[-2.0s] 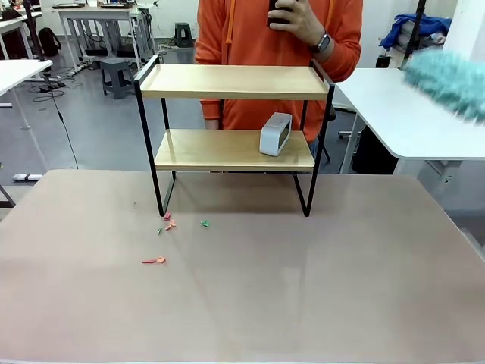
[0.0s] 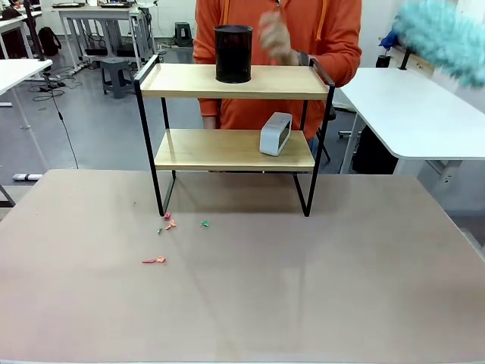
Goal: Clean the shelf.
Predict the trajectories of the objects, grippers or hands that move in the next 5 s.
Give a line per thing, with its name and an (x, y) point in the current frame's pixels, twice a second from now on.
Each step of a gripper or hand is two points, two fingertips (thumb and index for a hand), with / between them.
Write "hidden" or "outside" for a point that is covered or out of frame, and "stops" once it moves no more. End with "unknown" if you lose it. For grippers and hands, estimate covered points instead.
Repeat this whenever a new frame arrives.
turquoise microfiber duster: (458, 47) (421, 64) (383, 80) (368, 88) (333, 118) (285, 168) (274, 197) (273, 176) (268, 163) (265, 163) (261, 166)
hand on the right: (265, 17)/(261, 23) (285, 86)/(284, 94) (305, 154)/(307, 166) (305, 153)/(307, 166) (305, 153)/(307, 166) outside (307, 154)/(308, 167) outside outside outside outside
robot's left gripper: outside outside outside outside outside (101, 108)/(132, 153) (96, 120)/(128, 165) (107, 157)/(142, 197) (131, 172)/(160, 205) (132, 169)/(161, 199) (144, 189)/(151, 195)
robot's right gripper: outside outside outside outside (460, 158)/(467, 152) (416, 173)/(420, 168) (413, 197)/(417, 193) (419, 178)/(424, 173) (414, 174)/(420, 169) (409, 178)/(414, 173) (407, 178)/(412, 173)

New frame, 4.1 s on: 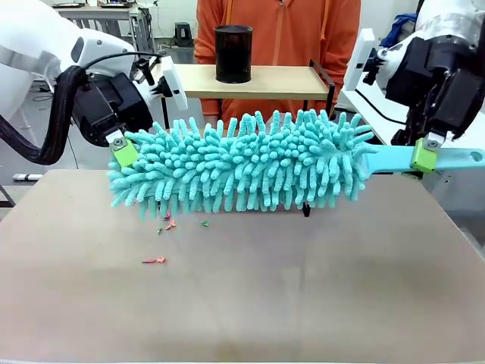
turquoise microfiber duster: (267, 162) (264, 164) (258, 167) (249, 169) (243, 166) (236, 164) (194, 170) (162, 166) (146, 138) (104, 55) hidden
robot's left gripper: (133, 169)/(163, 203) (138, 178)/(159, 199) (135, 182)/(156, 201) (140, 191)/(146, 197) (142, 191)/(148, 197) (133, 183)/(140, 189) (95, 176)/(103, 182) (81, 164)/(89, 170) (70, 157)/(79, 163) outside outside
robot's right gripper: (413, 175)/(419, 169) (408, 178)/(414, 173) (404, 179)/(409, 174) (390, 184)/(394, 180) (384, 187)/(409, 159) (398, 161)/(425, 133) (448, 142)/(468, 109) (465, 181)/outside (468, 169)/outside stops

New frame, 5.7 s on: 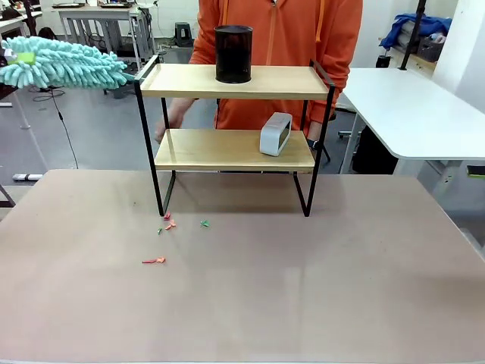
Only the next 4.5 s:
turquoise microfiber duster: (67, 65) (73, 81) (75, 84) (75, 81) (99, 62) (160, 23) (210, 34) (219, 38) (220, 35) (228, 34)
hand on the left: (157, 136)/(161, 146) (125, 85)/(134, 107) (123, 75)/(131, 97) (122, 73)/(132, 93) (134, 67)/(140, 81) (167, 52)/(164, 58) (207, 66)/(212, 72) (214, 70)/(222, 76) (214, 68)/(222, 74) (221, 67)/(229, 73)
robot's left gripper: (35, 60)/(39, 67) (49, 81)/(52, 87) (53, 86)/(55, 91) (40, 70)/(53, 102) (29, 64)/(48, 100) (0, 69)/(33, 112) (18, 111)/(75, 160) (147, 175)/(157, 203) (156, 169)/(161, 197) (155, 170)/(161, 198)
robot's right gripper: (467, 171)/outside (467, 171)/outside (467, 171)/outside (467, 171)/outside (467, 171)/outside (466, 169)/outside (384, 153)/(394, 116) (349, 152)/(351, 117) stops

